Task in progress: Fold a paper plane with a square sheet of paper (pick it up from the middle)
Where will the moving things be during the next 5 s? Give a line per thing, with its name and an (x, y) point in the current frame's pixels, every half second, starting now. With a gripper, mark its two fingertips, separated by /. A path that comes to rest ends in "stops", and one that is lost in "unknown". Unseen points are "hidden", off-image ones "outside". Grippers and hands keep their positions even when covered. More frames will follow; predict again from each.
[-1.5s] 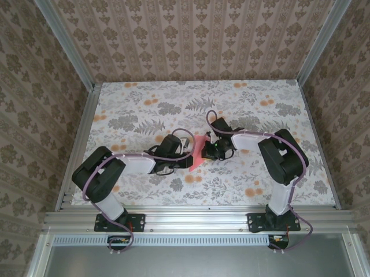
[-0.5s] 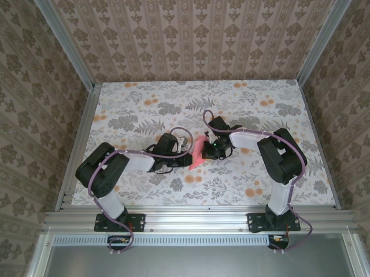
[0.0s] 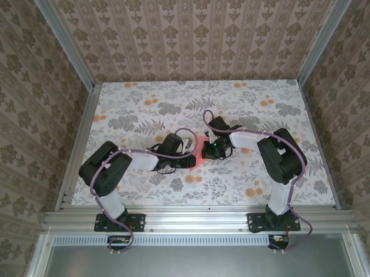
robot's right gripper: (203, 158)/(204, 158) (202, 158)/(203, 158) (202, 157)/(203, 158) (202, 157)/(203, 158) (202, 157)/(203, 158) (202, 157)/(203, 158) (202, 157)/(203, 157) (202, 154)/(204, 155) (196, 146)/(196, 146) stops

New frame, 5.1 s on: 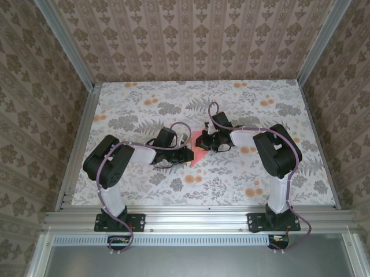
robot's left gripper: (193, 159)/(194, 158) (193, 159)/(193, 159) (194, 159)/(194, 159) (189, 159)/(191, 159) (188, 160)/(190, 160) (198, 149)/(198, 149) (197, 155)/(197, 155) (196, 157)/(196, 157) (194, 161)/(194, 161) (194, 162)/(194, 162) (198, 164)/(198, 164)

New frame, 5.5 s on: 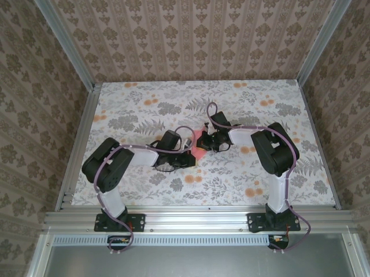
pink folded paper: (199, 145) (199, 145) (199, 145) (199, 145) (200, 145) (199, 145) (197, 144) (196, 142) (199, 138) (202, 149) (201, 157)
robot's left gripper: (196, 164)/(196, 164) (193, 158)/(193, 158) (190, 160)/(191, 160) (195, 158)/(196, 158) (195, 160)/(195, 160) (195, 160)/(195, 160) (195, 160)/(195, 160) (195, 160)/(195, 160) (194, 160)/(194, 160) (190, 153)/(190, 153) (194, 168)/(194, 168)
robot's right gripper: (197, 147)/(197, 147) (197, 147)/(197, 147) (197, 147)/(197, 147) (197, 147)/(197, 147) (197, 146)/(197, 146) (196, 147)/(196, 148) (194, 149)/(194, 149) (195, 144)/(195, 144) (199, 136)/(199, 136) (201, 149)/(201, 149) (198, 159)/(198, 159)

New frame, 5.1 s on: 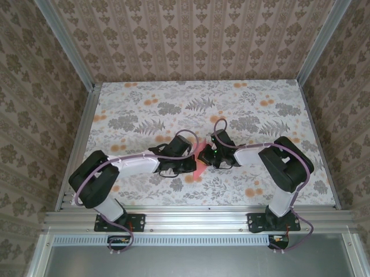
robot's right gripper: (198, 159)/(198, 159) (198, 159)/(198, 159) (198, 156)/(200, 157) (199, 155)/(199, 155) (202, 153)/(202, 153) (201, 148)/(201, 148) (201, 146)/(202, 147) (203, 141)/(204, 142) (205, 138)/(206, 139) (212, 126)/(216, 128) (213, 159)/(219, 162)

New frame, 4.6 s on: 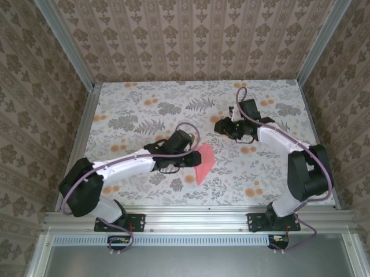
pink folded paper: (204, 161) (203, 161) (203, 161) (203, 161) (203, 161) (203, 161) (212, 146) (220, 154) (204, 166) (200, 164) (199, 163)
robot's left gripper: (193, 160)/(199, 160) (189, 164)/(196, 163) (192, 167)/(197, 166) (192, 168)/(196, 167) (193, 168)/(196, 168) (194, 168)/(196, 168) (181, 159)/(185, 158) (152, 159)/(157, 156) (143, 164)/(150, 160) (149, 167)/(157, 163) (173, 166)/(182, 165)
robot's right gripper: (214, 130)/(219, 132) (210, 161)/(216, 164) (208, 164)/(214, 168) (206, 162)/(212, 166) (202, 159)/(207, 163) (201, 162)/(202, 163) (211, 149)/(211, 149) (221, 154)/(222, 153) (200, 166)/(205, 164) (194, 163)/(204, 159) (203, 167)/(203, 167)

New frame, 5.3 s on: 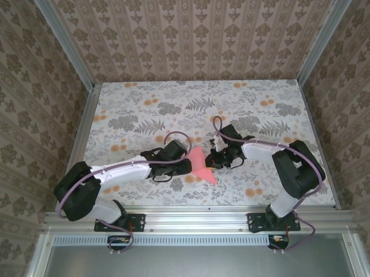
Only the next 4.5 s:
robot's left gripper: (179, 169)/(188, 167) (183, 170)/(194, 167) (186, 170)/(197, 166) (190, 169)/(199, 164) (194, 166)/(199, 163) (190, 162)/(191, 161) stops
robot's right gripper: (205, 167)/(205, 167) (208, 168)/(208, 168) (207, 167)/(208, 168) (208, 167)/(208, 167) (207, 166)/(208, 167) (211, 161)/(214, 162) (204, 173)/(209, 169) (197, 179)/(202, 172) (196, 175)/(200, 169) (199, 171)/(200, 170)

